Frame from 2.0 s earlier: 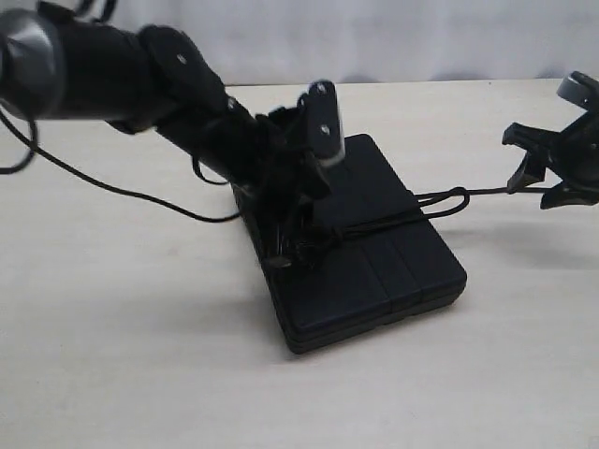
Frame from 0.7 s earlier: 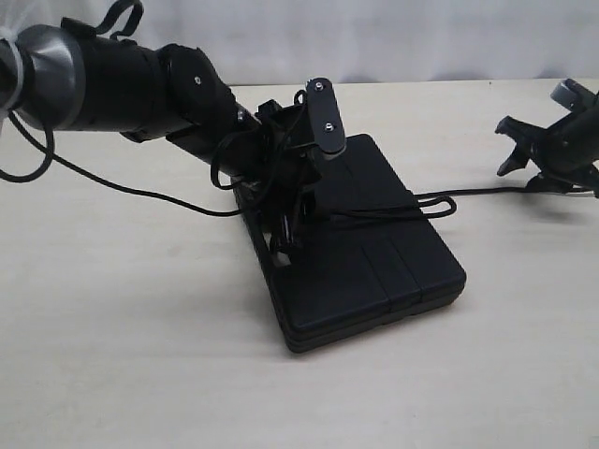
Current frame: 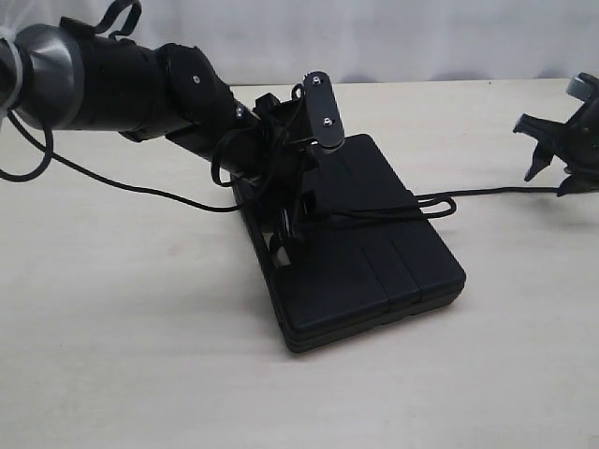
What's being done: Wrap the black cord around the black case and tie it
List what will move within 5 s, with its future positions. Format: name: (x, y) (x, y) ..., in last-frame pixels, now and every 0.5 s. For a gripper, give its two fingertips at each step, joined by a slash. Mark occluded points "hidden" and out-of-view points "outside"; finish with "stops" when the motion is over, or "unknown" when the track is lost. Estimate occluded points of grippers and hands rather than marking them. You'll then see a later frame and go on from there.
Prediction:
black cord: (423, 202) (416, 202) (408, 203) (401, 204) (399, 204) (398, 203) (395, 201) (396, 204) (399, 206) (402, 205) (407, 202)
robot's left gripper: (318, 167)/(328, 217) (318, 167)/(328, 217) (318, 167)/(327, 217) (318, 168)/(327, 218) (318, 168)/(327, 218) (318, 168)/(327, 218) (318, 168)/(327, 218) (317, 190)/(323, 220) (363, 193)/(363, 250) (355, 219)/(356, 231) (354, 215)/(354, 217)
robot's right gripper: (530, 174)/(563, 190) (513, 176)/(540, 194) (472, 174)/(475, 174) (454, 166)/(479, 171) (433, 157)/(461, 170) (440, 171)/(443, 172) (434, 164)/(437, 164) (435, 175)/(438, 174) (435, 174)/(438, 174) (435, 174)/(438, 173) (487, 154)/(512, 159)

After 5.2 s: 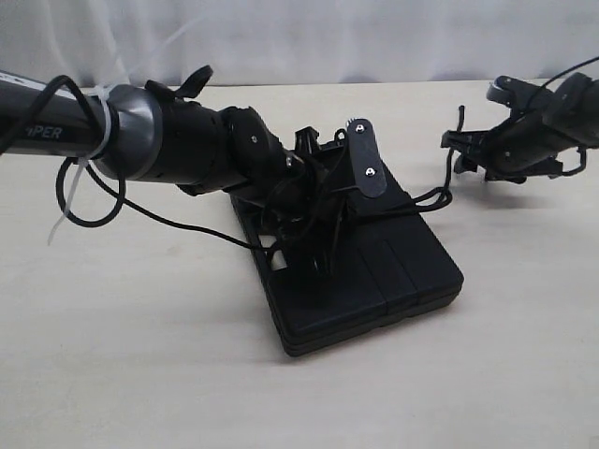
black plastic case: (342, 242) (342, 242) (342, 242) (342, 242) (342, 241) (343, 240) (345, 234) (347, 228) stops
black cord: (408, 200) (408, 200) (404, 190) (387, 163) (360, 135) (332, 108) (333, 105) stops
robot's left gripper: (354, 215)/(354, 217) (354, 216)/(354, 218) (354, 215)/(354, 217) (309, 152)/(311, 153) (283, 117)/(285, 118) (288, 93)/(289, 94) (292, 78)/(293, 79) (281, 101)/(282, 102) (276, 97)/(277, 98) (279, 107)/(280, 108) (276, 104)/(277, 105)
robot's right gripper: (461, 167)/(493, 176) (436, 163)/(463, 169) (451, 169)/(454, 169) (451, 151)/(454, 150) (428, 140)/(430, 137) (425, 138)/(427, 135) (422, 138)/(424, 135) (418, 136)/(420, 133) stops

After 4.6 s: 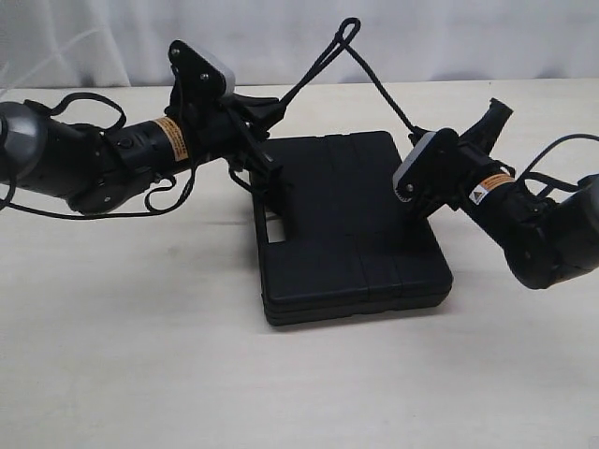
black cord: (333, 103) (333, 103) (339, 113) (353, 129) (349, 131) (346, 133) (343, 134) (350, 160) (357, 179) (360, 179) (364, 178)
robot's left gripper: (283, 109)/(284, 110) (276, 104)/(277, 105) (301, 129)/(302, 130) (317, 156)/(317, 157) (318, 152)/(324, 177) (325, 135)/(336, 187) (288, 41)/(326, 50) (337, 40)/(377, 52) (344, 56)/(369, 63) (360, 85)/(370, 90) (320, 116)/(329, 122)
robot's right gripper: (414, 136)/(416, 133) (414, 135)/(416, 132) (414, 133)/(416, 130) (414, 129)/(417, 126) (413, 116)/(416, 113) (396, 120)/(399, 117) (388, 124)/(390, 121) (377, 125)/(379, 122) (378, 124)/(380, 121) (396, 90)/(402, 88) (383, 115)/(412, 103)

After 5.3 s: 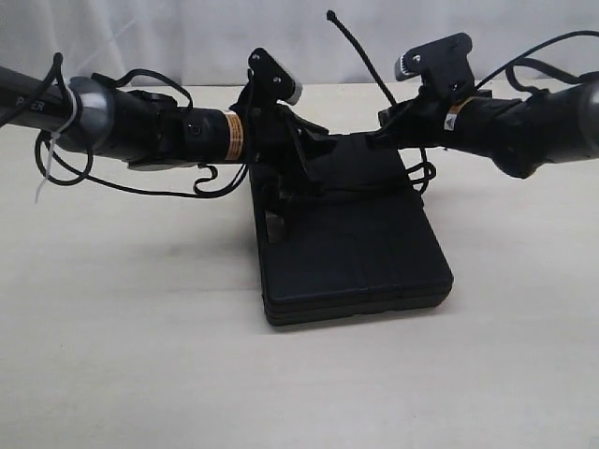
black cord: (367, 178) (379, 180) (392, 185) (406, 187) (401, 173) (404, 171) (416, 173) (417, 174) stops
robot's left gripper: (328, 138)/(335, 147) (349, 168)/(353, 180) (359, 188)/(358, 203) (344, 186)/(340, 225) (298, 157)/(299, 166) (276, 164)/(278, 173) (295, 172)/(297, 180) stops
robot's right gripper: (380, 119)/(408, 109) (406, 108)/(409, 107) (460, 81)/(464, 81) (484, 94)/(487, 94) (514, 49)/(518, 49) (545, 52)/(548, 52) (567, 108)/(575, 109) (577, 81)/outside (591, 118)/outside (498, 175)/(513, 181) (487, 197)/(493, 207)

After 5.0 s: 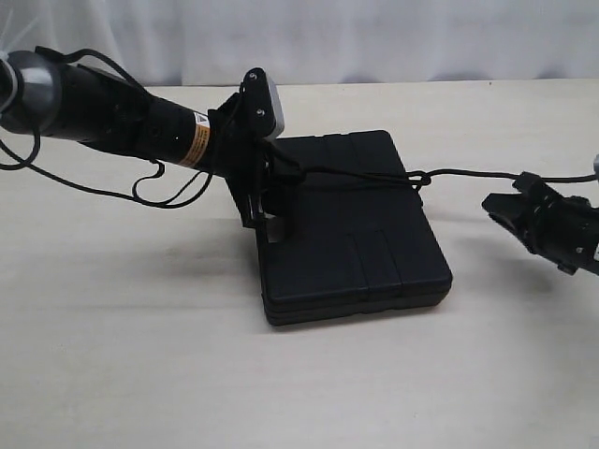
robot's left gripper: (299, 172)/(301, 180) (300, 171)/(302, 180) (300, 171)/(302, 180) (293, 173)/(295, 183) (282, 161)/(287, 189) (273, 155)/(278, 183) (290, 133)/(296, 162) (371, 161)/(370, 195) (342, 170)/(344, 183) (313, 169)/(314, 171) (315, 183)/(315, 184)
robot's right gripper: (487, 197)/(493, 207) (472, 161)/(484, 190) (442, 147)/(444, 150) (457, 93)/(459, 95) (469, 97)/(471, 99) (535, 124)/(536, 126) (538, 164)/(540, 166) (535, 154)/(537, 156) (534, 149)/(536, 151) (522, 134)/(524, 136) (576, 167)/(578, 169)

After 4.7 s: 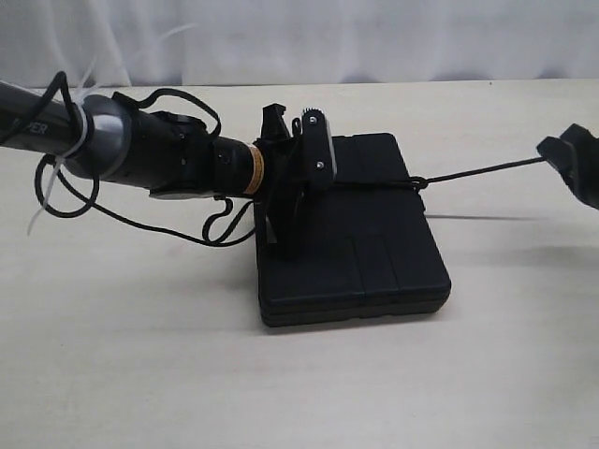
black plastic case: (347, 230) (347, 230) (347, 230) (346, 230) (333, 233) (301, 240) (293, 241) (293, 241) (293, 241) (293, 241) (289, 234)
black cord: (421, 181) (422, 184) (423, 187) (422, 189) (412, 191) (392, 195) (388, 196) stops
robot's left gripper: (318, 182)/(318, 183) (312, 182)/(313, 184) (315, 180)/(315, 183) (290, 82)/(312, 129) (188, 79)/(188, 79) (165, 105)/(165, 105) (170, 101)/(170, 101) (185, 119)/(185, 119) (183, 182)/(183, 182) (157, 203)/(157, 203) (156, 204)/(156, 204)
robot's right gripper: (546, 140)/(547, 142) (588, 184)/(590, 187) outside (509, 155)/(511, 155) (444, 226)/(447, 225) (378, 232)/(380, 232) (385, 218)/(388, 217) (364, 251)/(367, 251) (457, 213)/(461, 211) (374, 364)/(377, 362) (313, 343)/(316, 342)

